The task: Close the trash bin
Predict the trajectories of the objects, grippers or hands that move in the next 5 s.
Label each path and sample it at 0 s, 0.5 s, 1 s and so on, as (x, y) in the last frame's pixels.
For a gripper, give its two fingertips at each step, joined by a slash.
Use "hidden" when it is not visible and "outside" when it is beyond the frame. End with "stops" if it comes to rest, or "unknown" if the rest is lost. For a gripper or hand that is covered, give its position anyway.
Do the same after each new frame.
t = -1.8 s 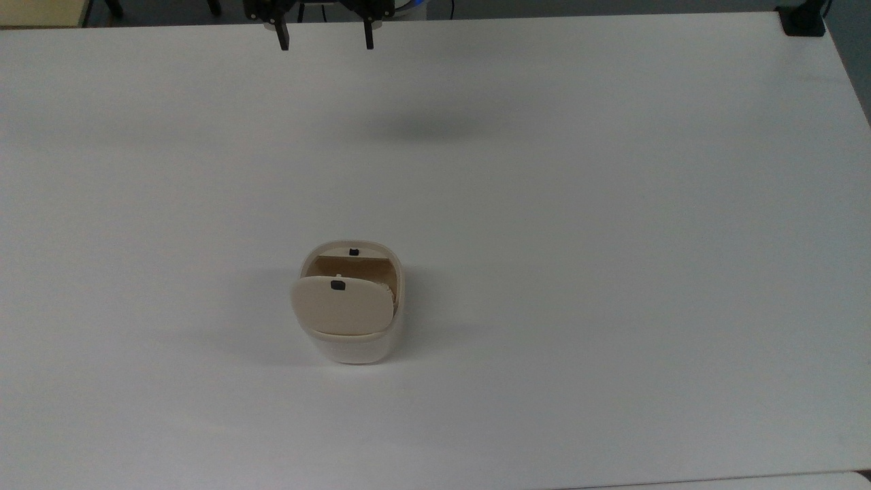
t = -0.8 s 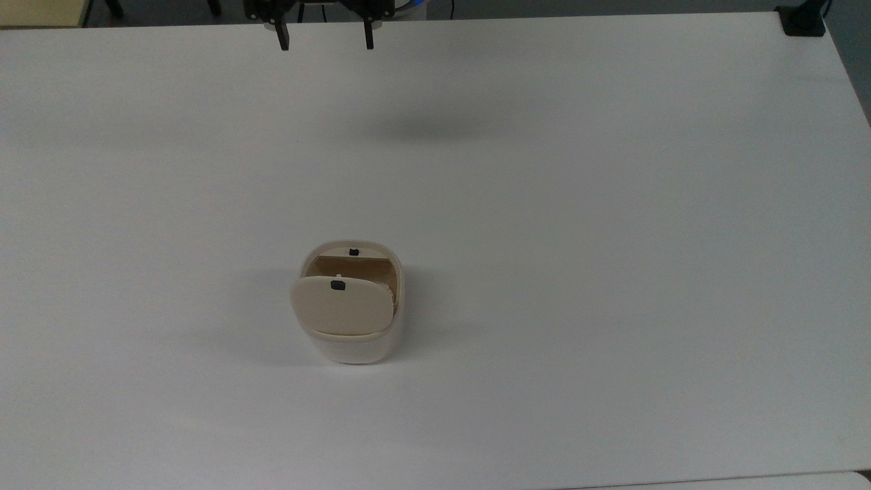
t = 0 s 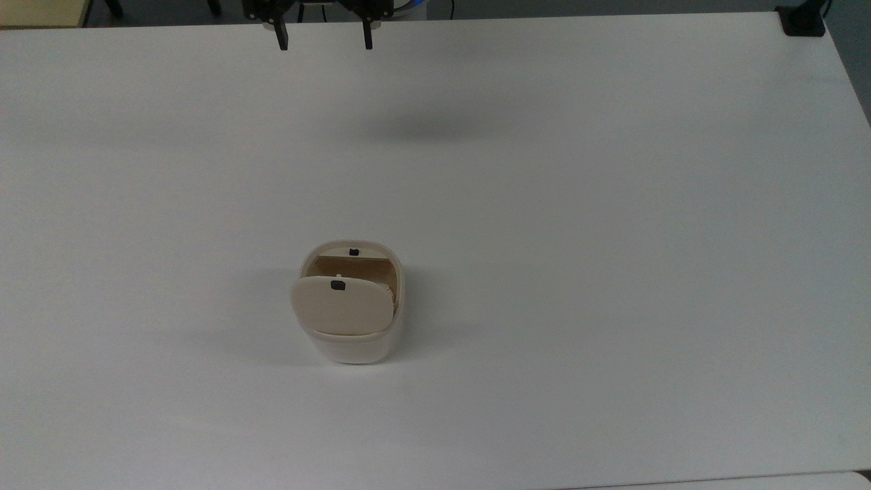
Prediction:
gripper: (289, 47)/(366, 45) (290, 48)/(366, 47) (286, 61)/(363, 66) (286, 78)/(358, 95) (289, 119)/(341, 145) (314, 198)/(324, 208) (316, 246)/(316, 246) (299, 278)/(300, 279) (318, 289)/(319, 290) (334, 295)/(335, 295) (333, 295)/(333, 296)

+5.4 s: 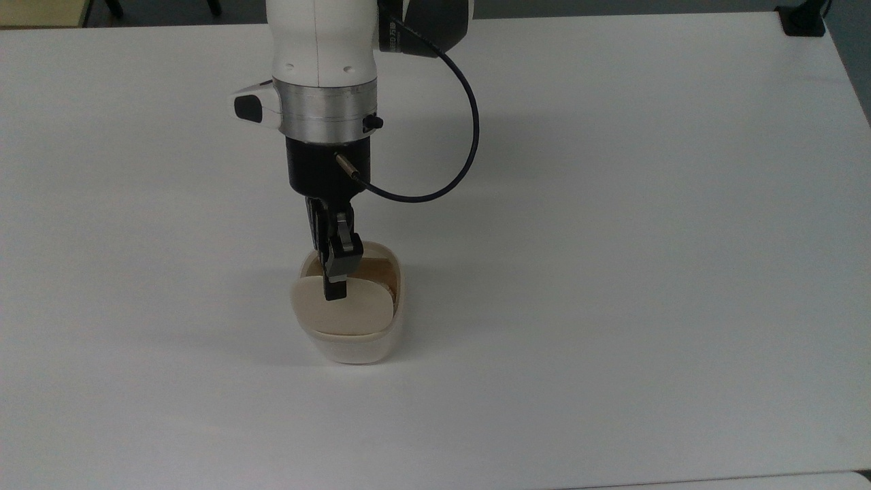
beige trash bin lid: (343, 306) (344, 298) (344, 293) (346, 290) stops
gripper: (335, 295)/(336, 295) (338, 285)/(339, 285) (342, 274)/(342, 274) (345, 272)/(345, 273) (346, 271)/(346, 272) (348, 269)/(348, 270) (360, 268)/(361, 268) (363, 267)/(363, 268) (363, 265)/(363, 265) (348, 204)/(348, 204) (339, 83)/(340, 83)

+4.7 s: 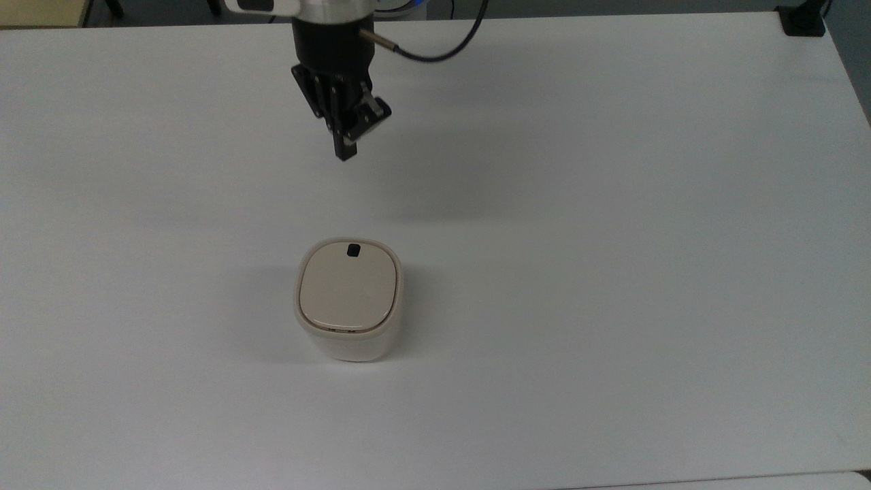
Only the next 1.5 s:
gripper: (346, 156)/(347, 157) (336, 61)/(339, 62) (288, 47)/(329, 54) (263, 41)/(340, 51)

